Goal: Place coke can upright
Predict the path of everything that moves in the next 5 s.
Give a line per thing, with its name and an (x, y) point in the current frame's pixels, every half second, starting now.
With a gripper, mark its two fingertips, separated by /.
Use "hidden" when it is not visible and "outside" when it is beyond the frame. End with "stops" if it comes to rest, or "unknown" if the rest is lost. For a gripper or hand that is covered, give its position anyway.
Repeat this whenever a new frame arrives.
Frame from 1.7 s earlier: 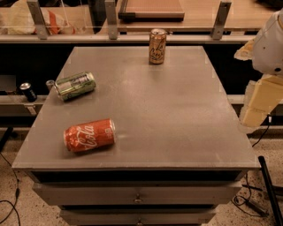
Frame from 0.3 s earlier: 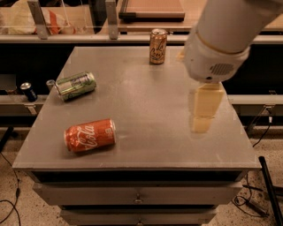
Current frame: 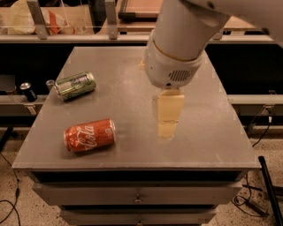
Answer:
robot gripper: (165, 140)/(141, 65) (164, 141)/(139, 66) (144, 147)/(121, 71) (116, 155)/(96, 79) (93, 161)/(76, 86) (81, 163)/(67, 89) (79, 161)/(66, 92) (83, 158)/(71, 95) (88, 152)/(77, 101) (89, 149)/(80, 107) (89, 145)/(82, 113)

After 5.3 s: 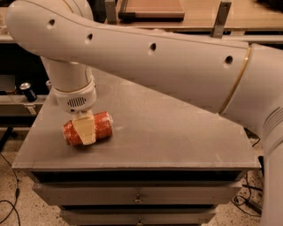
red coke can: (88, 128) (84, 127) (80, 116) (78, 107) (76, 103) (81, 102) (92, 100) (102, 99) (112, 98) (108, 100) (102, 102)
robot gripper: (89, 143)/(83, 117) (85, 141)/(80, 115) (83, 129)/(77, 104) (81, 119)/(75, 95) (79, 116)/(74, 91) (81, 115)/(77, 90) (88, 113)/(88, 88) (97, 111)/(98, 88) (105, 109)/(109, 88) (101, 110)/(105, 89) (95, 113)/(99, 91)

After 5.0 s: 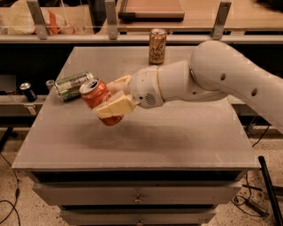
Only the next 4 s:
red coke can: (102, 102) (99, 107) (97, 112) (97, 114) (99, 117) (100, 117) (101, 115) (102, 114) (103, 112)
robot gripper: (95, 113)/(99, 91) (92, 119)/(97, 96) (90, 124)/(95, 100) (91, 126)/(96, 102) (92, 128)/(97, 104) (93, 128)/(99, 104) (94, 126)/(100, 102) (97, 135)/(109, 96) (100, 145)/(117, 89)

